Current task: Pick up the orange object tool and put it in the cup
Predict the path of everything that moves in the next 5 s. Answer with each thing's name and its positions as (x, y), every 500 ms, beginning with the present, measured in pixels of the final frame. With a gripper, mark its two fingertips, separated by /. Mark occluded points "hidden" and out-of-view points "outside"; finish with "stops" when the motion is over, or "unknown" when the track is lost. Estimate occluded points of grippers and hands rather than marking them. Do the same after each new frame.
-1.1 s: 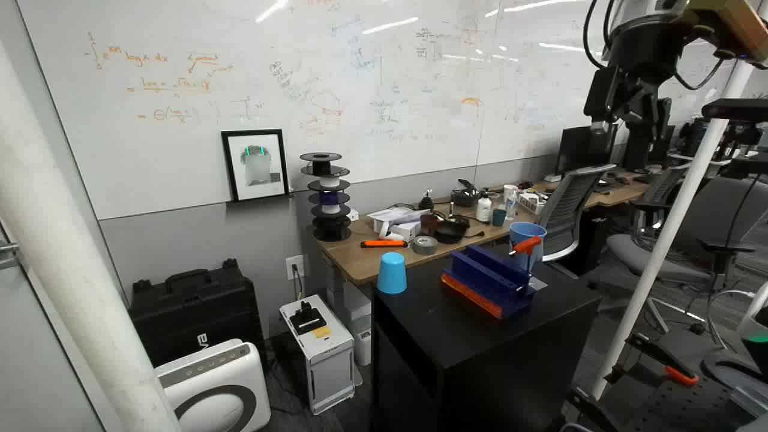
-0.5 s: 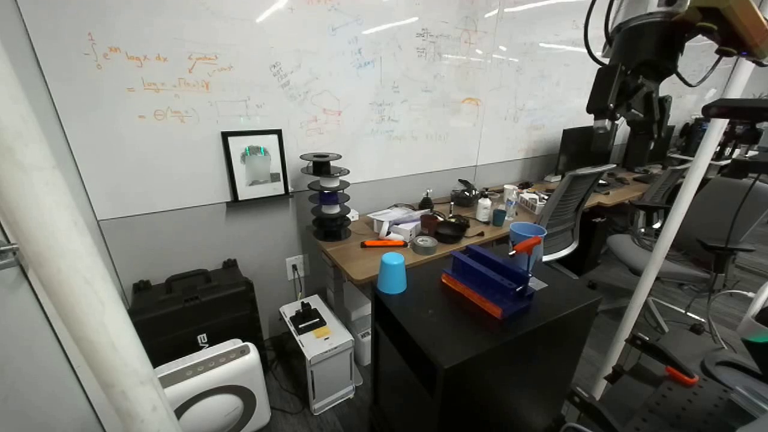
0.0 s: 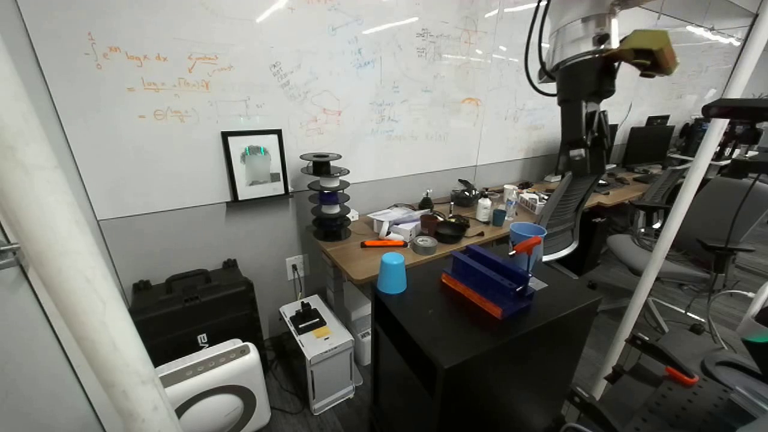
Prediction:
orange T-handle hex key: (527, 256) (527, 256) (527, 256) (527, 256) (530, 257) (535, 258) (536, 259) (535, 257) (537, 230) (544, 181) (545, 169)
gripper: (596, 175)/(581, 177) (537, 181)/(534, 193) (515, 203)/(526, 219) (510, 228)/(535, 244) (529, 240)/(552, 252) (542, 242)/(551, 247) (541, 242)/(557, 250) (545, 244)/(553, 248) (545, 223)/(552, 228) (559, 168)/(565, 173) (570, 142)/(573, 146)

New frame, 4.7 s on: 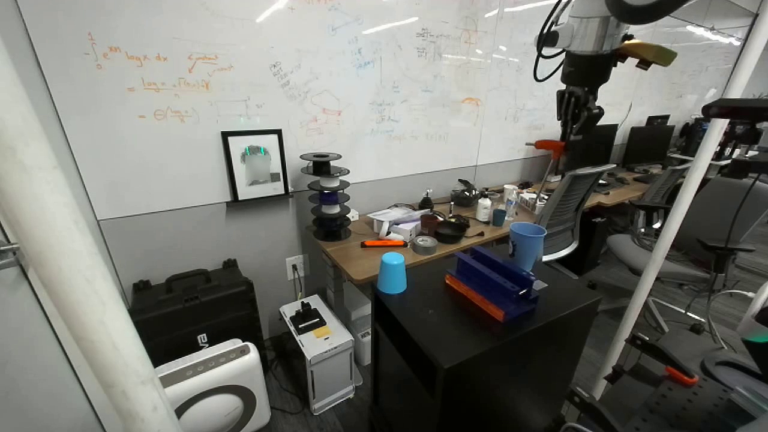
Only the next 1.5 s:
orange T-handle hex key: (547, 160) (544, 178) (536, 204) (522, 230)
gripper: (565, 145)/(569, 149) (565, 157)/(568, 161) (549, 193)/(550, 196) (548, 187)/(550, 194)

